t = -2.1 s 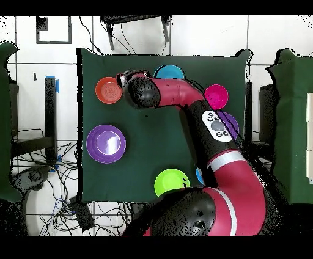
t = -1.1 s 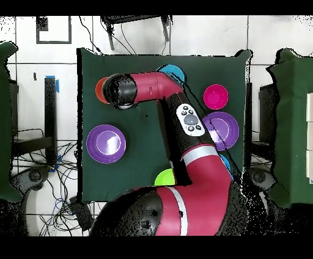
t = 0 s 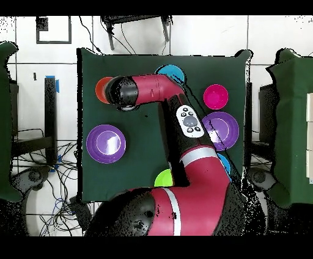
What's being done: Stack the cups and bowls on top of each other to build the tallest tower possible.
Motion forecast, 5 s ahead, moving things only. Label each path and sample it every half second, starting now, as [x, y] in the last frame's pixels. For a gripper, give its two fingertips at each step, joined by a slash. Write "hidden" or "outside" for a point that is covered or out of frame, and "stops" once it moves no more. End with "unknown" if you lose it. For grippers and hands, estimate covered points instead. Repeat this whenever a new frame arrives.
gripper: [118, 95]/[127, 93] [119, 97]/[128, 94] [118, 98]/[127, 95] [119, 96]/[127, 94] [118, 93]/[127, 90] [115, 88]/[124, 86] [114, 90]/[123, 88] [115, 90]/[124, 89] [119, 92]/[127, 90] [123, 90]/[123, 90] [122, 90]/[122, 90]

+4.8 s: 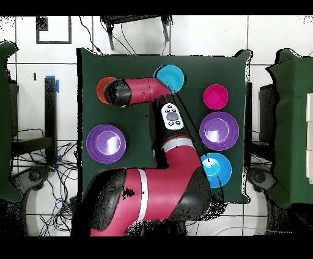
orange cup: [110, 90] [109, 92] [105, 86] [105, 84] [108, 84] [110, 85] [111, 87] stops
gripper: [122, 90]/[122, 90] [121, 89]/[121, 89] [116, 81]/[116, 81] [117, 79]/[117, 79] [121, 80]/[121, 80] [123, 80]/[123, 80] [123, 83]/[123, 83] [123, 84]/[123, 84] [123, 84]/[123, 84] [122, 84]/[124, 84] [119, 85]/[127, 83]

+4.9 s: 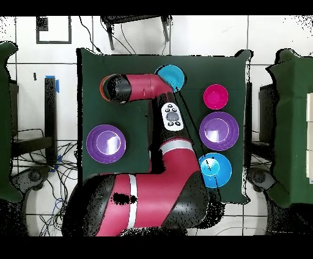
gripper: [119, 85]/[127, 83] [118, 85]/[127, 83] [119, 83]/[127, 81] [124, 83]/[124, 83] [124, 83]/[124, 83] [124, 83]/[125, 83] [120, 84]/[129, 82] [120, 84]/[129, 82] [122, 85]/[130, 83] [124, 90]/[132, 88] [124, 89]/[132, 87]

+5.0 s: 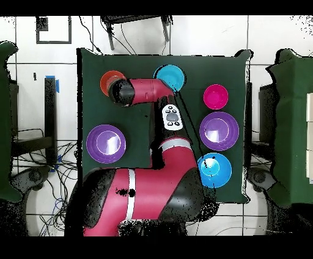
gripper: [124, 89]/[132, 87] [124, 89]/[132, 87] [123, 89]/[132, 87] [123, 89]/[132, 87] [122, 89]/[130, 87] [121, 88]/[130, 87] [121, 87]/[130, 85] [121, 84]/[130, 82] [122, 82]/[131, 80] [124, 78]/[130, 77] [127, 75]/[127, 75]

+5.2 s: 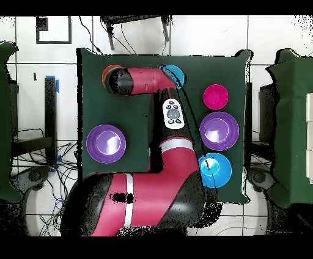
orange cup: [115, 78] [115, 77] [113, 77] [110, 76] [106, 76] [102, 74] [101, 71] [99, 71] [99, 72] [103, 75] [112, 78]
gripper: [127, 74]/[127, 74] [126, 74]/[126, 74] [124, 73]/[124, 73] [120, 70]/[120, 70] [118, 71]/[118, 71] [116, 70]/[116, 70] [118, 67]/[118, 67] [116, 67]/[116, 67] [117, 69]/[117, 69] [125, 70]/[125, 70] [133, 72]/[133, 72]

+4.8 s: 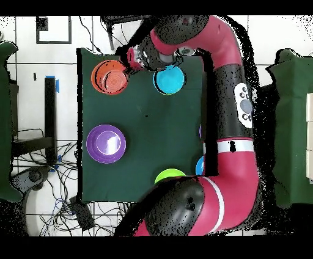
orange cup: [110, 77] [118, 79] [123, 80] [122, 77] [130, 73] [138, 72] [144, 74] [147, 74] [148, 72] [147, 70] [151, 66]
gripper: [129, 72]/[129, 72] [137, 73]/[137, 73] [142, 73]/[142, 73] [142, 70]/[142, 70] [146, 65]/[146, 65] [156, 63]/[156, 63] [162, 65]/[162, 65] [165, 65]/[165, 65] [166, 63]/[166, 63] [164, 59]/[164, 59] [166, 53]/[166, 53]

